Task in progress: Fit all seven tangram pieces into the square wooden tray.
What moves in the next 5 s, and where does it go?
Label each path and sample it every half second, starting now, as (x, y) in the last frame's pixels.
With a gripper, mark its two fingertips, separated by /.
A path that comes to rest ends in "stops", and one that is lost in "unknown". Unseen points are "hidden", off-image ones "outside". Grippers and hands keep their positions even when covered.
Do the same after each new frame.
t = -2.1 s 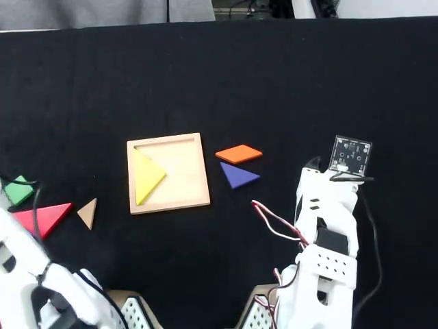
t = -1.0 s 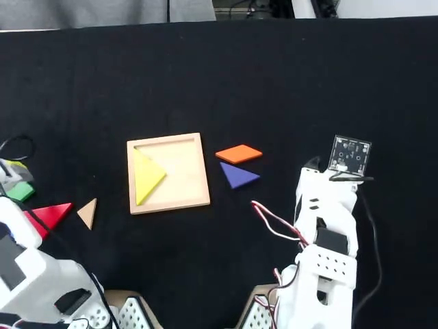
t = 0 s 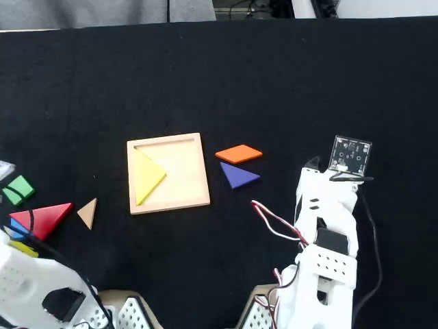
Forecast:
large red triangle: (41, 219) (43, 210) (51, 201) (49, 198) (52, 196) (52, 196) hidden hidden hidden hidden (49, 169)
small blue triangle: (18, 232) (24, 223) (47, 228) (47, 227) (51, 225) (51, 225) (55, 225) (61, 225) (67, 225) stops
small tan triangle: (88, 213) (87, 206) (84, 204) stops
left gripper: (2, 236)/(38, 256) (7, 227)/(39, 243) (29, 219)/(61, 240) (27, 218)/(62, 240) (34, 202)/(68, 219) (17, 205)/(38, 215) (24, 200)/(41, 207) (36, 192)/(53, 197) (49, 185)/(65, 188) (49, 201)/(70, 210) (46, 223)/(73, 239)
right gripper: (324, 160)/(318, 158) (319, 160)/(312, 158) stops

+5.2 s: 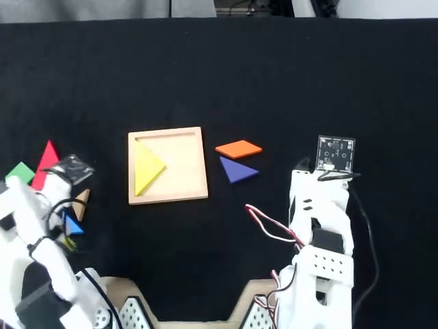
large red triangle: (49, 169) (48, 167) (48, 163) (49, 162) (48, 164) (45, 168) (40, 174) (38, 177) stops
small blue triangle: (70, 225) (70, 225) hidden (65, 189) (64, 190) (59, 193) (51, 199) (51, 202) (51, 202) (51, 203) (51, 206)
small tan triangle: (81, 204) (80, 202) (80, 197) (79, 195) (78, 196) (74, 200) (68, 206) (67, 209) (67, 209) (67, 211) (67, 215)
left gripper: (45, 232)/(74, 250) (53, 229)/(84, 249) (48, 209)/(79, 227) (28, 205)/(54, 217) (5, 220)/(26, 225) (1, 223)/(17, 228) (0, 232)/(4, 234) (0, 236)/(3, 239) (0, 236)/(3, 239) (0, 236)/(3, 239) outside
right gripper: (315, 160)/(309, 158) (315, 160)/(309, 158) (320, 160)/(312, 158) (332, 158)/(324, 156) (344, 156)/(335, 155) (353, 161)/(343, 161) (365, 164)/(356, 167) (362, 176)/(355, 181) (359, 180)/(353, 187) (359, 180)/(354, 186) outside

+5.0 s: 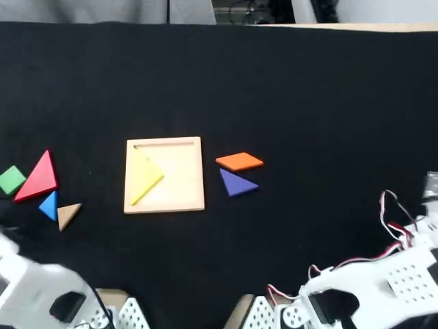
large red triangle: (40, 180) (42, 179) (42, 179) (42, 179) (42, 179) (42, 179) (42, 179) (42, 179) (42, 181) (41, 183) (35, 190)
left gripper: outside outside outside outside (72, 202)/(91, 204) (24, 192)/(45, 196) (29, 168)/(59, 175) (33, 173)/(63, 182) (34, 174)/(64, 184) (35, 176)/(62, 186) (36, 178)/(55, 185)
right gripper: outside outside outside outside (257, 170)/(248, 174) (236, 172)/(227, 177) (234, 174)/(225, 179) (234, 174)/(225, 179) (232, 176)/(223, 181) stops

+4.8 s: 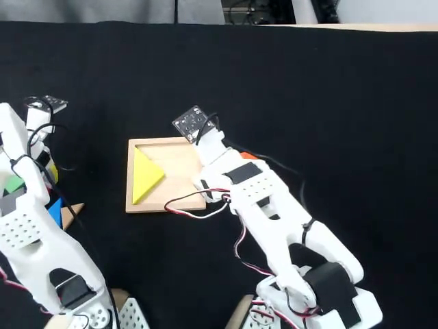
large red triangle: (38, 183) (32, 201) (31, 204) (32, 203) (50, 172) (55, 157) (56, 150) stops
left gripper: (36, 178)/(55, 185) outside outside (2, 206)/(15, 211) (27, 181)/(44, 186) (39, 162)/(62, 166) (44, 150)/(74, 153) (43, 150)/(79, 157) (42, 151)/(84, 161) stops

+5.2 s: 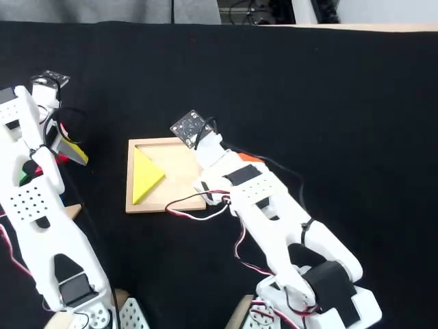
large red triangle: (55, 152) (57, 150) (58, 148) (70, 145) (95, 146) (114, 161) (133, 176) (149, 188) stops
left gripper: (44, 152)/(87, 163) (46, 150)/(86, 159) (48, 148)/(86, 155) (60, 147)/(96, 151) (86, 148)/(122, 150) (105, 161)/(141, 163) (125, 173)/(160, 175) (138, 181)/(171, 182) (129, 170)/(151, 173) (120, 159)/(130, 163) (127, 160)/(137, 164)
right gripper: (230, 179)/(222, 184) (230, 179)/(222, 184) (230, 179)/(222, 184) (230, 179)/(222, 184) (232, 178)/(223, 184) (240, 176)/(231, 181) (248, 174)/(239, 178) (255, 173)/(245, 176) stops

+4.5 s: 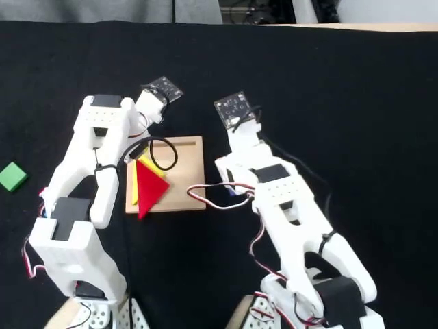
large red triangle: (149, 188) (149, 188) (149, 189) (151, 193) (151, 193) (151, 193) (157, 185) (157, 185) (157, 185) (164, 191) (166, 193)
left gripper: (120, 159)/(130, 163) (127, 160)/(137, 164) (115, 164)/(124, 169) (115, 180)/(125, 185) (115, 181)/(124, 186) (125, 202)/(134, 208) (145, 208)/(155, 214) (122, 180)/(131, 185) (120, 186)/(130, 191) (137, 199)/(148, 203) (98, 195)/(110, 196)
right gripper: (255, 173)/(245, 176) (255, 173)/(245, 176) (255, 173)/(245, 176) (255, 173)/(245, 176) (255, 173)/(245, 176) (266, 170)/(256, 173) (282, 166)/(272, 167) (282, 166)/(272, 167) (279, 168)/(269, 169) (275, 168)/(266, 170) (266, 170)/(257, 172)

